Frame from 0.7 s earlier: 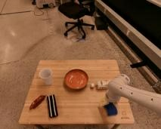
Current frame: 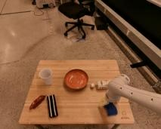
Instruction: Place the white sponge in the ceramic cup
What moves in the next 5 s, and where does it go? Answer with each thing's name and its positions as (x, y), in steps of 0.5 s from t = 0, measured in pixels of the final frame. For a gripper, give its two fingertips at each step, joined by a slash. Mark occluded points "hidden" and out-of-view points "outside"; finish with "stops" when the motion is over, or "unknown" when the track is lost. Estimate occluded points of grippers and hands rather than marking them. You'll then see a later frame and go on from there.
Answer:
blue and white sponge: (109, 106) (109, 106) (109, 106) (109, 106) (108, 106) (103, 101) (94, 94) (88, 93) (85, 89) (80, 81) (71, 72)
robot's right gripper: (100, 104)/(115, 99) (100, 104)/(115, 99) (100, 104)/(115, 99) (102, 104)/(113, 100) (104, 102)/(106, 102) (99, 96)/(100, 95) (89, 90)/(90, 89) (82, 88)/(83, 87) (82, 86)/(82, 86) (75, 75)/(76, 75) (66, 69)/(66, 68)

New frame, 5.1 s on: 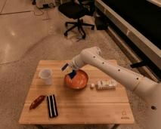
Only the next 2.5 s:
blue and white sponge: (69, 71) (59, 68) (50, 67) (44, 67) (42, 67) (42, 67)
robot's right gripper: (64, 68)/(64, 67) (54, 65)/(55, 64) (46, 65)/(46, 64) (39, 66)/(40, 63) (36, 70)/(40, 61) (36, 70)/(40, 60)

